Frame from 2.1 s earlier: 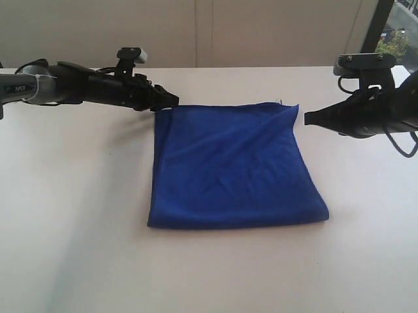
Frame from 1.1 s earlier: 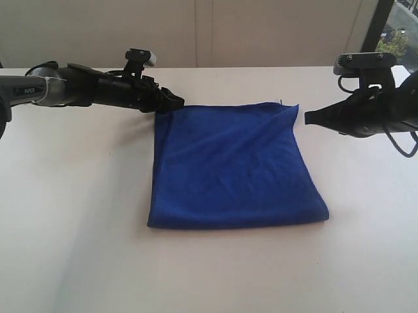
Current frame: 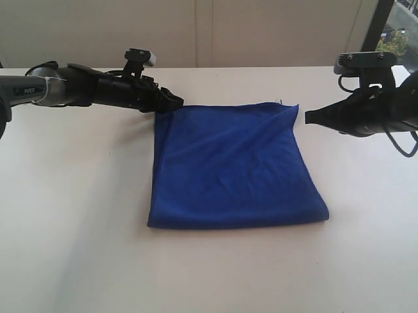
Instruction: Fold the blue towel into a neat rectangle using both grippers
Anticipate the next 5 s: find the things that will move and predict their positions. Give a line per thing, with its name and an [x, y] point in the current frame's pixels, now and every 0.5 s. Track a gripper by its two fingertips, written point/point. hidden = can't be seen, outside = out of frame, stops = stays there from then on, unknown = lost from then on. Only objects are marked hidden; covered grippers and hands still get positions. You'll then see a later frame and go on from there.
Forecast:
robot's left gripper: [174, 102]/[187, 104] [174, 107]/[187, 109] [177, 106]/[181, 107] [178, 106]/[180, 106] [174, 106]/[184, 107] [175, 104]/[185, 105] [180, 105]/[181, 105] [181, 92]/[182, 92] [168, 96]/[170, 96] [166, 96]/[167, 96] [161, 96]/[162, 96]

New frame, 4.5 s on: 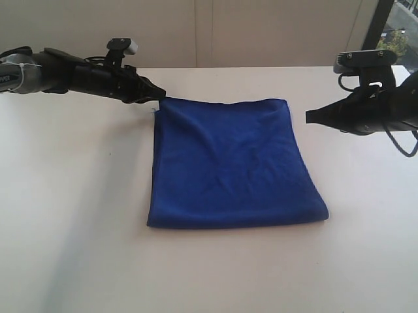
robot's left gripper: [166, 96]/[167, 96] [161, 96]/[162, 96] [160, 99]/[161, 99] [162, 92]/[163, 92] [160, 85]/[161, 85] [153, 103]/[155, 103] [151, 111]/[153, 112] [144, 109]/[157, 111] [145, 86]/[159, 88] [156, 100]/[157, 101] [156, 121]/[157, 121]
robot's right gripper: [335, 119]/[335, 119] [335, 119]/[335, 119] [335, 119]/[335, 119] [335, 119]/[335, 119] [335, 119]/[335, 119] [335, 119]/[335, 119] [335, 119]/[335, 119] [335, 119]/[335, 119] [305, 82]/[305, 82] [250, 95]/[250, 95] [244, 109]/[244, 109]

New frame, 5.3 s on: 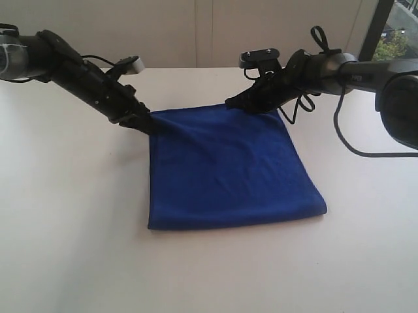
blue towel: [227, 168] [227, 168] [222, 169] [221, 169] [221, 168] [222, 168] [222, 168] [223, 169] [222, 169] [222, 169] [218, 168]
robot's left gripper: [161, 136]/[162, 136] [169, 152]/[170, 152] [151, 158]/[152, 158] [149, 150]/[151, 150] [161, 134]/[162, 135] [152, 144]/[153, 144] [146, 141]/[147, 142] [155, 110]/[156, 110] [154, 128]/[156, 129] [150, 130]/[151, 131] [146, 118]/[147, 119]

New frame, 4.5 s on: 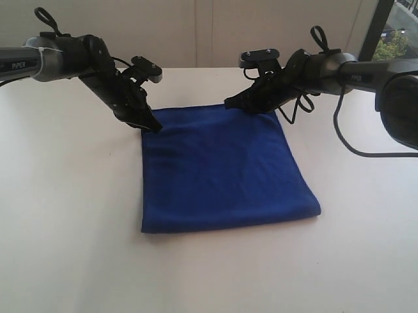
blue towel: [222, 169] [218, 168] [217, 168] [216, 166] [216, 165] [216, 165] [214, 164] [213, 163] [212, 163] [210, 159] [209, 158]
robot's left gripper: [150, 130]/[151, 131] [146, 118]/[147, 119] [153, 106]/[154, 106] [155, 118]/[157, 119] [155, 112]/[156, 113] [150, 134]/[151, 135] [151, 154]/[153, 155] [147, 138]/[149, 139] [153, 114]/[154, 115] [153, 114]/[154, 115] [153, 111]/[154, 111]
robot's right gripper: [243, 109]/[243, 109] [245, 102]/[245, 102] [246, 98]/[246, 98] [248, 100]/[248, 100] [248, 95]/[248, 95] [219, 109]/[219, 109] [219, 114]/[219, 114] [219, 96]/[219, 96] [253, 96]/[253, 96] [254, 109]/[254, 109] [257, 105]/[257, 105]

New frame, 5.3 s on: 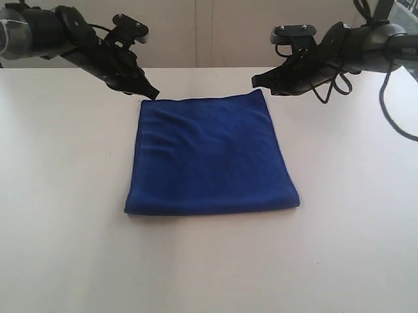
blue towel: [209, 158] [209, 158] [209, 158] [209, 158] [209, 158] [209, 158] [209, 158] [209, 159] [209, 159] [209, 162] [207, 166]
robot's left gripper: [147, 90]/[149, 90] [133, 137]/[134, 137] [150, 193]/[152, 194] [147, 197]/[149, 198] [141, 206]/[143, 207] [127, 195]/[128, 197] [134, 194]/[138, 220] [142, 202]/[143, 228] [142, 213]/[142, 220] [136, 217]/[136, 219] [127, 219]/[127, 222]
robot's right gripper: [272, 92]/[272, 92] [296, 116]/[296, 116] [269, 181]/[269, 181] [280, 195]/[280, 195] [281, 197]/[281, 196] [287, 189]/[288, 187] [285, 218]/[288, 192] [284, 214]/[286, 188] [286, 211]/[286, 204] [287, 211]/[287, 210] [292, 207]/[292, 206]

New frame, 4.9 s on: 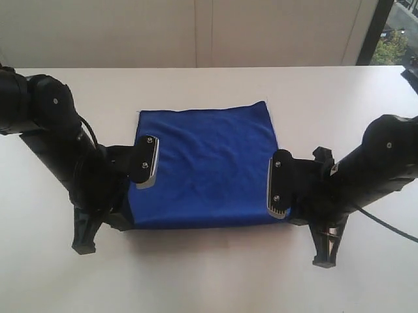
blue towel: [208, 170] [206, 157] [204, 155] [200, 164] [202, 170] [203, 163] [205, 155] [206, 146] [206, 144] stops
robot's left gripper: [128, 225]/[127, 228] [140, 170]/[140, 173] [138, 168]/[139, 171] [119, 186]/[119, 189] [128, 161]/[128, 164] [131, 135]/[132, 138] [137, 117]/[138, 120] [139, 113]/[140, 115] [136, 112]/[137, 115] [139, 101]/[140, 103] [142, 111]/[143, 113]
robot's right gripper: [292, 220]/[292, 219] [288, 155]/[288, 154] [286, 157]/[286, 156] [283, 177]/[283, 176] [277, 161]/[278, 160] [275, 132]/[275, 131] [275, 109]/[275, 108] [270, 105]/[270, 104] [272, 101]/[273, 100] [277, 99]/[277, 98] [272, 110]/[273, 109]

